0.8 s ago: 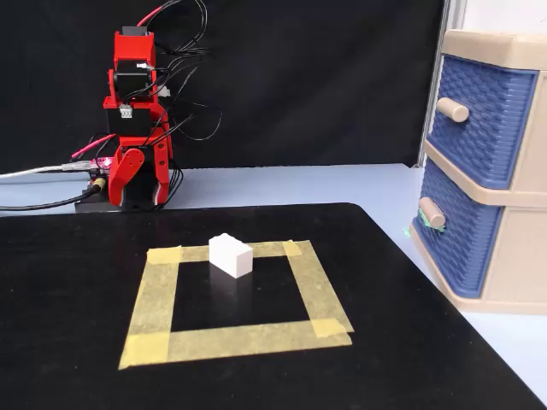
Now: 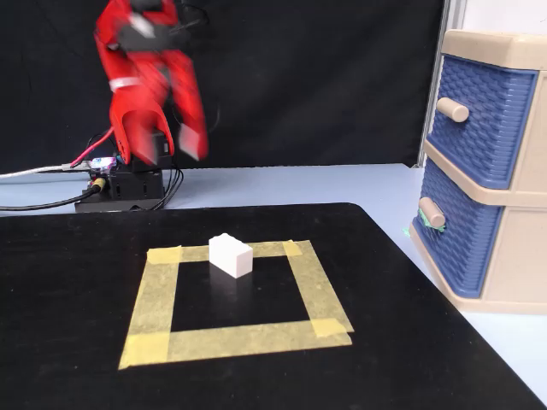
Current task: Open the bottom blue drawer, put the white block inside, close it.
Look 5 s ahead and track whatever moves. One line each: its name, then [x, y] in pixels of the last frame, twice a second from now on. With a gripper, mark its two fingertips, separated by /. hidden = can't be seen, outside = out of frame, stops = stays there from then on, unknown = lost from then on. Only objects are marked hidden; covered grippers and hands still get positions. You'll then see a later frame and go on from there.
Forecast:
white block: [231, 255] [231, 255] [231, 255] [231, 255] [231, 255] [231, 255] [231, 255] [231, 255] [247, 215] [302, 137] [396, 146]
blue drawer with green-marked handle: [504, 225] [504, 225] [504, 225] [504, 225] [439, 221] [422, 220] stops
red robot gripper: [150, 164]/[197, 158] [275, 202]/[304, 179] [400, 240]/[410, 199] [434, 237]/[439, 203] [365, 230]/[372, 202] [287, 197]/[318, 168] [247, 221]/[285, 204] [221, 253]/[262, 243] [225, 228]/[270, 212] [281, 156]/[326, 133] [367, 155]/[404, 136]

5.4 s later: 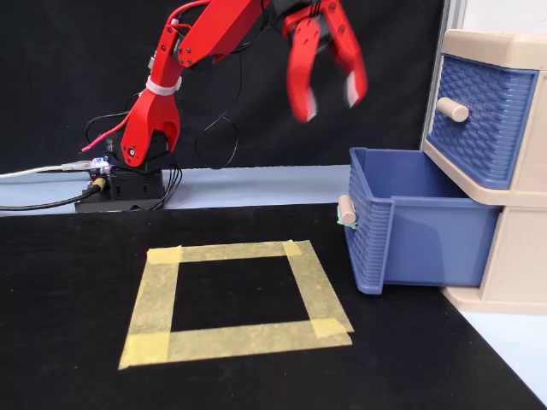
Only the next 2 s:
blue drawer with green-marked handle: [422, 220] [462, 223] [503, 225] stops
red robot gripper: [306, 120]/[354, 105] [341, 196]/[388, 184] [313, 198]/[362, 187] [165, 176]/[217, 176] [116, 195]/[161, 194]

